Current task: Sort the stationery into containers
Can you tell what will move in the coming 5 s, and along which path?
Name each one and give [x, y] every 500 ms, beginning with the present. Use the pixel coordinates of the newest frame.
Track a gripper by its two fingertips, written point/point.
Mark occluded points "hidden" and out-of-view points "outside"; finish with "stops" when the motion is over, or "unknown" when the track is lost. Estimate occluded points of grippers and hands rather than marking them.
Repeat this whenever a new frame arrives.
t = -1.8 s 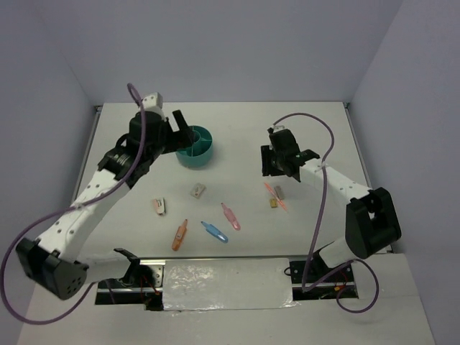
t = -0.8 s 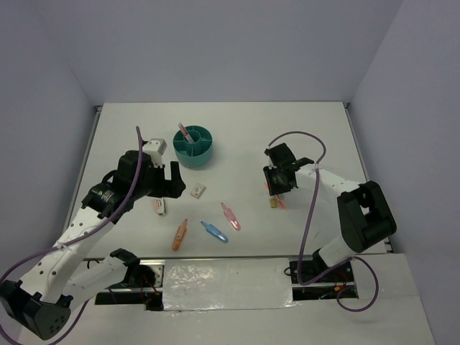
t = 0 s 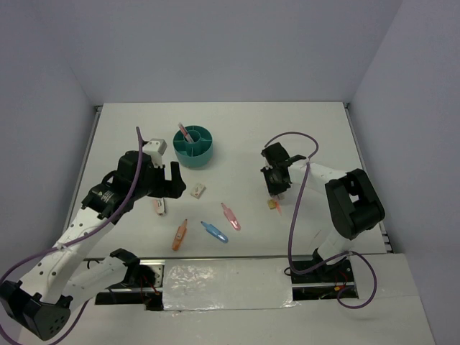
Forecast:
thin orange pen: [275, 197] [274, 183] [304, 167] [310, 175] [307, 179] [305, 180] [299, 181] [269, 185] [229, 191] [217, 191] [212, 191]
robot's left gripper: [161, 182]/[185, 185] [161, 182]/[185, 182] [227, 163]/[246, 162] [255, 164]/[271, 165] [258, 166]/[273, 168] [261, 170]/[269, 172] [266, 174]/[266, 174] [223, 139]/[223, 139] [213, 154]/[213, 154] [211, 157]/[211, 157] [205, 153]/[205, 153]
robot's right gripper: [272, 194]/[273, 194] [265, 192]/[265, 192] [306, 164]/[306, 164] [312, 171]/[312, 171] [309, 175]/[309, 175] [306, 176]/[306, 176] [304, 176]/[304, 176] [263, 188]/[263, 188] [220, 188]/[220, 188] [214, 187]/[214, 187] [207, 190]/[207, 190]

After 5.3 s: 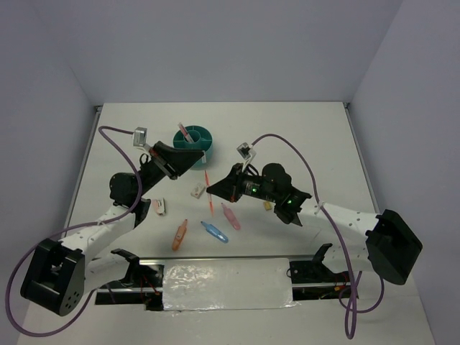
thin orange pen: [208, 192] [208, 189] [208, 188] [208, 186] [208, 181] [204, 174] [201, 169] stops
clear pen cap: [204, 157] [204, 158] [205, 158] [205, 159] [205, 159] [201, 155] [198, 151] [195, 148] stops
robot's left gripper: [202, 151]/[202, 151] [202, 151]/[202, 151] [203, 151]/[203, 151] [203, 152]/[203, 152] [203, 152]/[203, 152] [196, 146]/[196, 146] [198, 144]/[201, 146] [204, 153]/[205, 154] [202, 154]/[203, 155] [197, 148]/[207, 159] [192, 139]/[202, 148]
robot's right gripper: [207, 189]/[207, 189] [207, 185]/[207, 185] [207, 184]/[207, 184] [207, 181]/[207, 181] [207, 177]/[207, 177] [198, 166]/[198, 166] [199, 165]/[199, 165] [200, 165]/[200, 165] [193, 174]/[197, 167] [193, 173]/[194, 172] [195, 174]/[195, 173]

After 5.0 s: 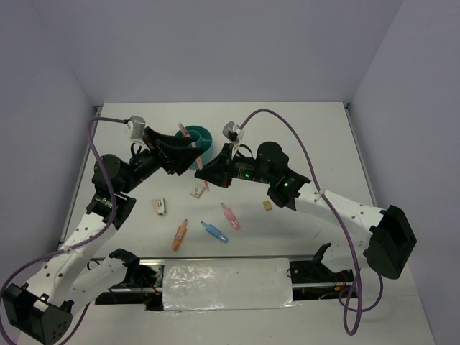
thin orange pen: [201, 168] [201, 167] [197, 163] [199, 165] [196, 137] [194, 120] [193, 124] [190, 131] stops
clear pen cap: [194, 147] [195, 147] [192, 145] [195, 147] [192, 122] [192, 107] [192, 112] [186, 122] stops
robot's left gripper: [192, 138]/[202, 148] [198, 144]/[200, 145] [196, 136]/[197, 137] [199, 144]/[201, 145] [173, 129]/[199, 128] [128, 157]/[157, 153] [120, 169]/[148, 163] [123, 170]/[150, 165] [126, 179]/[152, 171] [144, 207]/[167, 199] [157, 208]/[164, 206]
robot's right gripper: [195, 173]/[195, 172] [194, 173]/[195, 172] [185, 162]/[186, 161] [193, 172]/[193, 170] [195, 137]/[196, 136] [189, 120]/[190, 119] [189, 123]/[191, 122] [187, 128]/[199, 119] [237, 162]/[256, 160] [239, 189]/[257, 184] [238, 188]/[255, 181]

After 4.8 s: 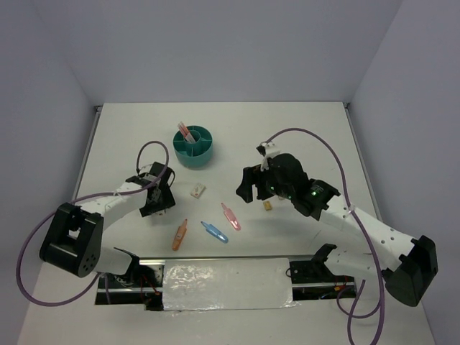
pink and white mini stapler: [159, 206] [172, 202] [184, 199] [194, 196] [194, 193] [201, 168] [207, 131] [202, 127] hidden [202, 136] [202, 136]
robot's left gripper: [150, 213]/[168, 206] [174, 194]/[183, 193] [194, 194]/[201, 198] [196, 193]/[203, 198] [190, 189]/[201, 195] [170, 168]/[197, 171] [146, 176]/[174, 177] [138, 178]/[166, 178] [138, 178]/[167, 178] [139, 178]/[168, 178] [178, 183]/[203, 186]
robot's right gripper: [237, 191]/[255, 185] [224, 182]/[240, 177] [191, 181]/[206, 175] [191, 192]/[199, 189] [190, 190]/[195, 188] [206, 166]/[211, 164] [204, 125]/[209, 122] [199, 123]/[204, 120] [197, 128]/[205, 123] [207, 127]/[221, 122] [237, 175]/[253, 172]

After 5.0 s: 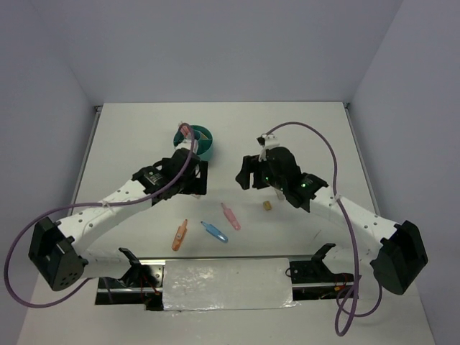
small yellow eraser: [267, 206] hidden hidden hidden [231, 203] [228, 209] [217, 185] [200, 158] [167, 130] hidden hidden
robot's left gripper: [178, 183]/[203, 185] [165, 181]/[190, 181] [165, 186]/[190, 187] [170, 187]/[195, 189] [207, 183]/[222, 191] [221, 195]/[226, 203] [225, 202]/[226, 203] [199, 153]/[202, 154] [155, 124]/[158, 124] [173, 128]/[177, 128] [175, 126]/[181, 126]
robot's right gripper: [237, 178]/[253, 175] [258, 206]/[271, 205] [262, 208]/[274, 207] [265, 206]/[268, 206] [230, 208]/[231, 207] [228, 215]/[228, 213] [224, 210]/[224, 208] [236, 191]/[246, 179] [249, 191]/[262, 182] [252, 198]/[266, 188] [253, 197]/[267, 188]

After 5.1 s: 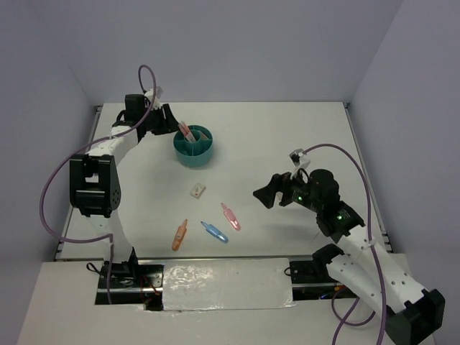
grey oblong eraser: [279, 193] [279, 193] [273, 193] [242, 192] [244, 190] [239, 186] [206, 156] [188, 137] [170, 119] hidden hidden
robot's left gripper: [170, 128]/[180, 127] [118, 125]/[141, 115] [130, 136]/[152, 127] [217, 172]/[237, 175] [236, 179]/[246, 181] [243, 179]/[246, 179] [190, 139]/[194, 139] [156, 109]/[159, 108] [167, 112]/[170, 111] [172, 116]/[175, 115] [174, 123]/[179, 122]
robot's right gripper: [254, 192]/[271, 186] [267, 190]/[286, 190] [277, 194]/[277, 194] [240, 190]/[242, 188] [242, 189]/[244, 187] [241, 188]/[245, 186] [250, 179]/[270, 170] [251, 187]/[269, 177] [254, 191]/[271, 178] stops

